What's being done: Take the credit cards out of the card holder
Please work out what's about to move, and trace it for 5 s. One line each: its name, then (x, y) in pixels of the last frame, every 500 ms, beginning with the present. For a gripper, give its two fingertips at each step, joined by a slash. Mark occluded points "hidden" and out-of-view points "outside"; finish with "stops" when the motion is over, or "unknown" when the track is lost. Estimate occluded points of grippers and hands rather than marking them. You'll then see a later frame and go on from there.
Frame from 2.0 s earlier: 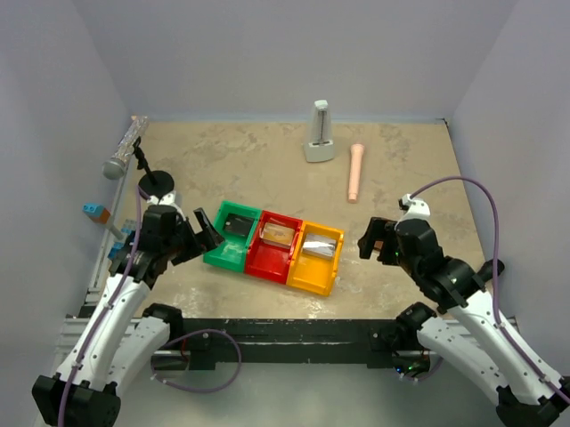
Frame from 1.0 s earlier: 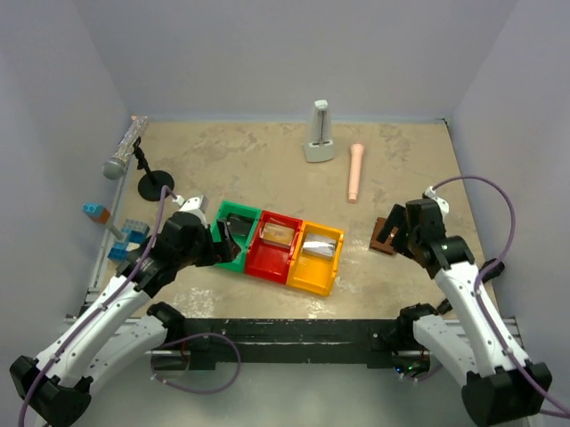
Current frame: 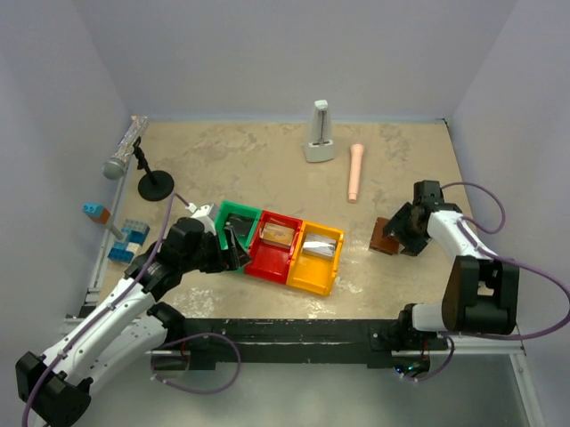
robot's left gripper: (228, 263)/(251, 259) (228, 264)/(250, 260) (228, 265)/(249, 261) (227, 267)/(248, 264) (231, 269)/(251, 266) (233, 272)/(256, 271) (279, 248)/(303, 253) (345, 225)/(367, 229) (373, 236)/(393, 240) (364, 242)/(383, 245) (370, 239)/(384, 242)
robot's right gripper: (385, 236)/(401, 250) (387, 235)/(402, 249) (397, 216)/(404, 221) (396, 211)/(404, 217) (388, 216)/(401, 227) (384, 204)/(410, 221) (396, 200)/(422, 220) (403, 223)/(426, 245) (399, 242)/(422, 263) (395, 244)/(418, 263) (392, 247)/(414, 266)

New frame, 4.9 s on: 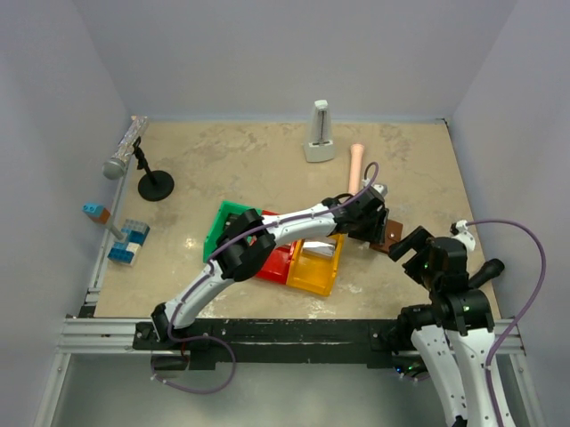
brown leather card holder: (387, 236) (387, 237) (386, 238) (378, 237) (371, 230) (329, 242) (309, 249) (306, 251) (304, 253) (303, 256) (304, 264)
robot's left gripper: (369, 239)/(385, 242) (374, 240)/(378, 240) (374, 242)/(374, 242) (369, 235)/(369, 235) (354, 232)/(354, 232) (295, 244)/(295, 244) (289, 254)/(289, 254) (287, 257)/(287, 257) (286, 257)/(286, 257) (280, 255)/(285, 258) (276, 253)/(285, 262)
robot's right gripper: (392, 246)/(415, 265) (390, 248)/(413, 267) (390, 248)/(413, 267) (395, 243)/(420, 260) (385, 235)/(411, 248) (348, 234)/(362, 233) (321, 246)/(335, 241) (315, 240)/(329, 236) (305, 241)/(312, 238) (307, 244)/(308, 244) (308, 255)/(309, 254)

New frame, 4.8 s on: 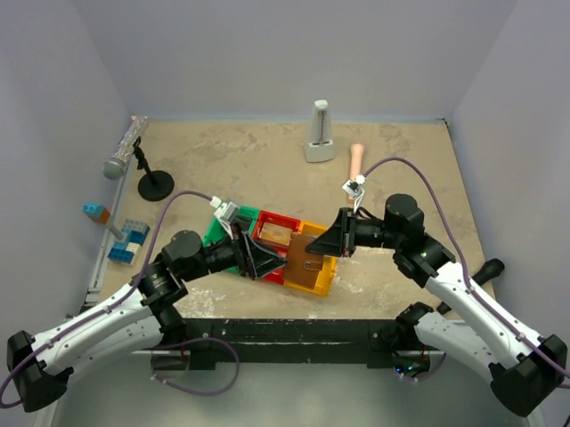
brown leather card holder: (304, 261) (305, 269) (306, 274) (306, 275) (304, 275) (294, 267) (274, 259) (268, 253) (265, 246) stops
robot's left gripper: (277, 253)/(287, 260) (288, 251)/(295, 263) (294, 254)/(298, 265) (297, 259)/(299, 266) (298, 263)/(299, 264) (285, 254)/(286, 255) (265, 251)/(266, 252) (262, 242)/(263, 242) (260, 237)/(261, 236) stops
robot's right gripper: (308, 249)/(308, 248) (308, 258)/(309, 258) (309, 261)/(309, 260) (309, 262)/(309, 260) (308, 264)/(308, 263) (310, 256)/(317, 247) (305, 249)/(324, 237) (288, 241)/(311, 227) (277, 242)/(301, 229) (280, 242)/(305, 231) (273, 245)/(297, 235)

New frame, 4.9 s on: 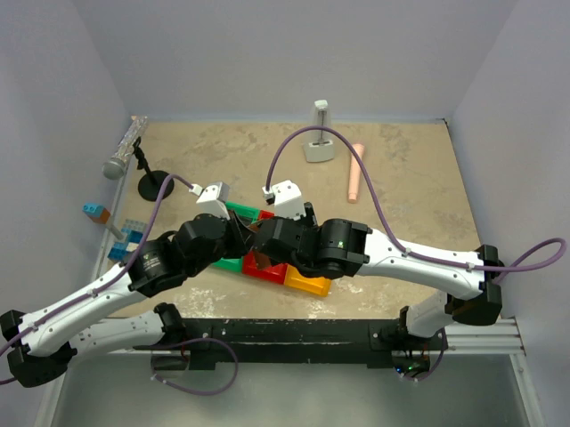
brown leather card holder: (264, 245) (264, 245) (264, 245) (264, 245) (263, 246) (261, 247) (259, 247) (258, 247) (256, 244) (269, 257) (285, 271)
robot's left gripper: (256, 236)/(258, 236) (258, 235)/(260, 235) (257, 237)/(259, 236) (256, 237)/(258, 237) (256, 238)/(258, 238) (254, 240)/(256, 239) (253, 240)/(255, 240) (250, 239)/(252, 238) (247, 235)/(249, 235) (261, 250)/(262, 251) (278, 264)/(278, 265)
robot's right gripper: (276, 244)/(300, 234) (270, 245)/(293, 237) (269, 242)/(290, 235) (271, 242)/(281, 238) (271, 242)/(274, 241) (270, 243)/(270, 243) (272, 243)/(272, 243) (272, 242)/(272, 242) (294, 242)/(298, 241) (292, 260)/(306, 250) (304, 270)/(310, 263)

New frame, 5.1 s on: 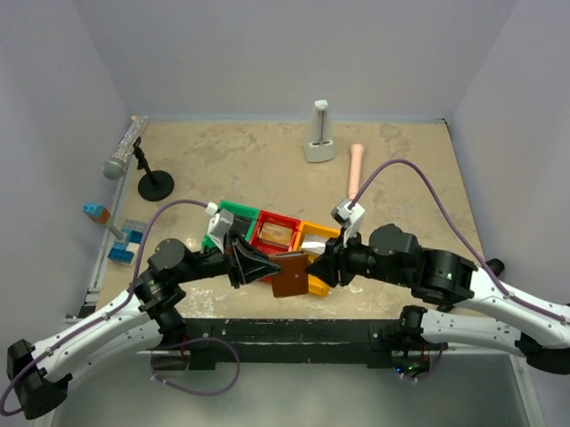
robot's left gripper: (281, 265)/(281, 267) (285, 270)/(284, 271) (289, 259)/(288, 260) (285, 261)/(283, 262) (282, 262)/(281, 263) (279, 263)/(277, 264) (278, 262)/(276, 263) (280, 262)/(278, 263) (280, 261)/(279, 262) (280, 257)/(278, 257) (280, 254)/(278, 255)
robot's right gripper: (309, 267)/(315, 260) (323, 272)/(334, 260) (325, 277)/(333, 259) (310, 276)/(319, 257) (302, 280)/(308, 261) (295, 281)/(299, 269) (297, 278)/(302, 266) (291, 283)/(297, 267) (287, 284)/(295, 268) (292, 280)/(293, 279) (292, 280)/(294, 276)

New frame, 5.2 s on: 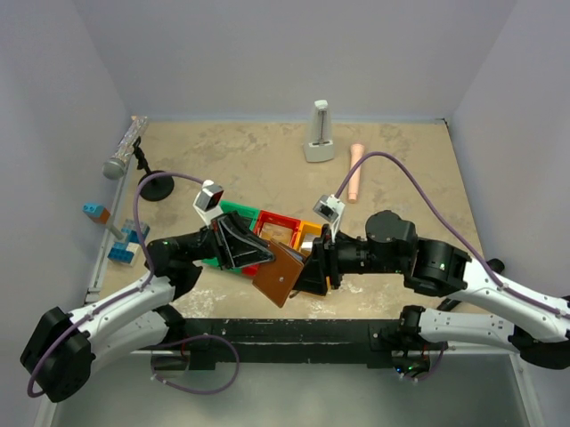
brown leather card holder: (279, 273) (280, 270) (289, 268) (313, 245) (319, 246) (321, 247) (318, 246) (317, 245) (313, 245) (307, 247) (303, 254)
robot's left gripper: (276, 253)/(275, 254) (282, 251)/(281, 252) (286, 251)/(285, 252) (280, 235)/(281, 250) (279, 243)/(301, 255) (259, 240)/(281, 241) (289, 248)/(314, 263) (291, 242)/(317, 256) (297, 243)/(308, 248) (286, 239)/(292, 242) (286, 251)/(286, 251)
robot's right gripper: (287, 282)/(293, 273) (281, 282)/(287, 272) (283, 270)/(284, 269) (312, 247)/(313, 246) (330, 245)/(332, 244) (333, 247)/(334, 246) (324, 250)/(325, 250) (320, 251)/(322, 250) (318, 250)/(320, 250) (317, 259)/(319, 258) (313, 267)/(315, 265)

